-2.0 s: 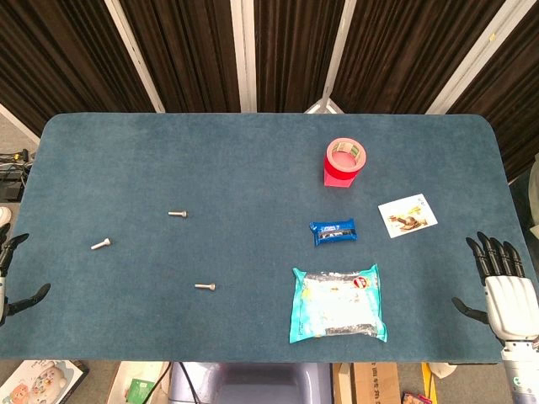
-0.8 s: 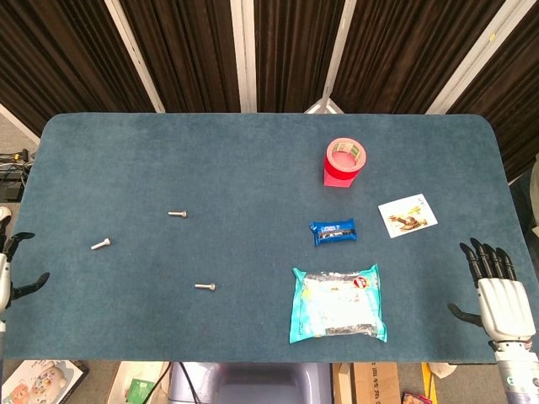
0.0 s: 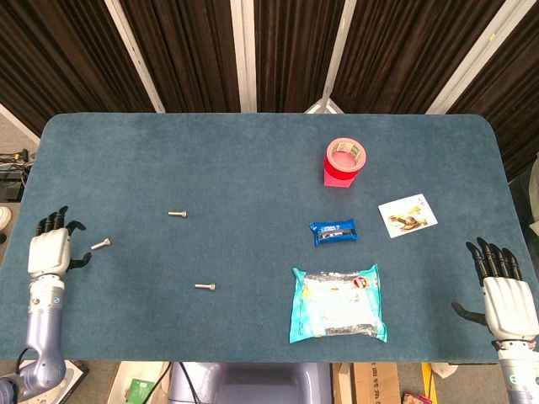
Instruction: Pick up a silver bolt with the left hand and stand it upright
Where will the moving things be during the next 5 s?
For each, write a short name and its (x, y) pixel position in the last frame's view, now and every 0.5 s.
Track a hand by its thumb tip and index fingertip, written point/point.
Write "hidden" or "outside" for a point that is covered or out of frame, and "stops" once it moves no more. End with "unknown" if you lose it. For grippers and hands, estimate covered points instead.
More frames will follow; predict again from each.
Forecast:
silver bolt: (101, 244) (101, 244) (101, 244) (101, 244) (101, 244) (101, 244) (101, 244) (102, 243) (102, 242) (98, 231) (83, 229)
left robot hand: (89, 254)/(84, 229) (98, 254)/(96, 237) (98, 254)/(97, 240) (96, 251)/(95, 241) (96, 250)/(95, 243) (96, 250)/(95, 243) (99, 249)/(97, 242) (97, 248)/(96, 242) (96, 247)/(95, 241) (89, 234)/(89, 227) (81, 231)/(80, 224)

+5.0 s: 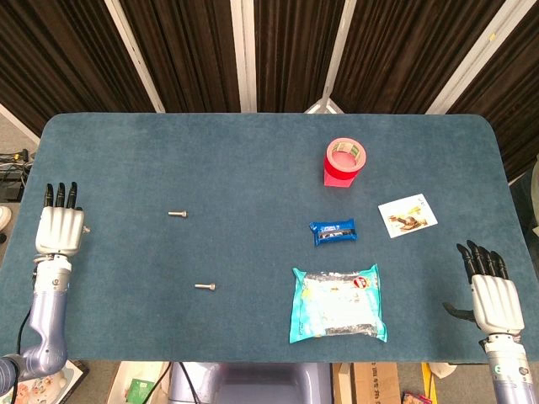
left robot hand: (81, 231)/(80, 224) (75, 235)/(75, 228) (76, 237)/(76, 230) (76, 239)/(76, 233) (77, 239)/(79, 229) (82, 238)/(88, 219) (125, 210)/(126, 172) (153, 218)/(157, 189) (165, 215)/(167, 197) (174, 218)/(177, 204) (174, 217)/(175, 209)
right robot hand: (444, 304)/(457, 245) (443, 304)/(457, 245) (443, 303)/(457, 245) (443, 303)/(457, 245) (443, 303)/(457, 245) (444, 303)/(457, 245) (450, 303)/(465, 245) (458, 300)/(474, 244) (460, 299)/(477, 243) stops

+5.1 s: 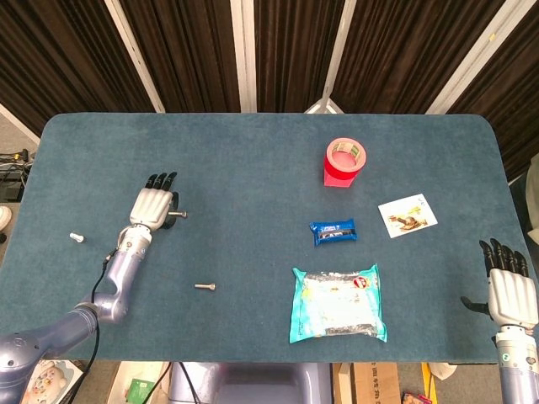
silver bolt: (178, 214) (178, 214) (178, 214) (179, 214) (179, 211) (176, 206) (174, 202) (172, 203) (172, 203) hidden (172, 203)
left robot hand: (174, 217)/(175, 210) (171, 216)/(172, 210) (172, 216)/(173, 210) (174, 216)/(175, 210) (172, 213)/(174, 206) (171, 207)/(173, 201) (170, 204)/(172, 198) (169, 205)/(172, 198) (174, 206)/(179, 192) (187, 209)/(195, 178) (163, 255)/(169, 226)

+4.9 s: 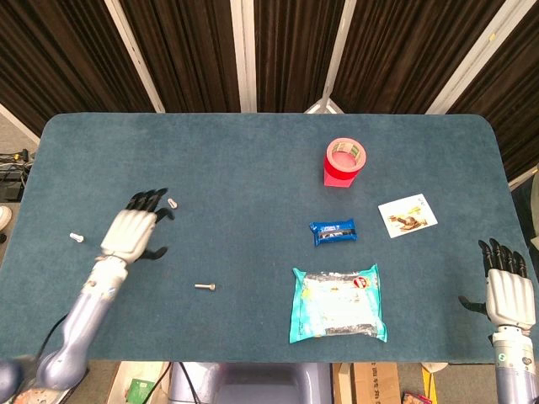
silver bolt: (205, 286) (205, 286) (205, 286) (205, 286) (205, 286) (205, 286) (205, 286) (205, 286) (206, 285) (203, 279) (194, 264)
left robot hand: (166, 248)/(173, 218) (149, 280)/(154, 258) (177, 283)/(182, 266) (191, 289)/(196, 274) (196, 292)/(200, 279) (199, 290)/(202, 280) (198, 290)/(201, 282) (199, 290)/(201, 283) (199, 288)/(202, 281) (196, 280)/(200, 274) (190, 266)/(195, 259)
right robot hand: (460, 297)/(480, 241) (462, 295)/(484, 240) (467, 294)/(492, 238) stops

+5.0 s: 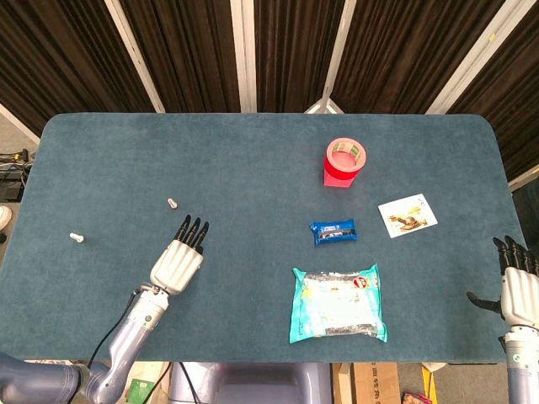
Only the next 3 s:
left robot hand: (190, 266)/(195, 259) (187, 257)/(191, 251) (190, 257)/(195, 251) (190, 256)/(196, 251) (190, 255)/(196, 251) (189, 254)/(200, 250) (195, 263)/(212, 250)

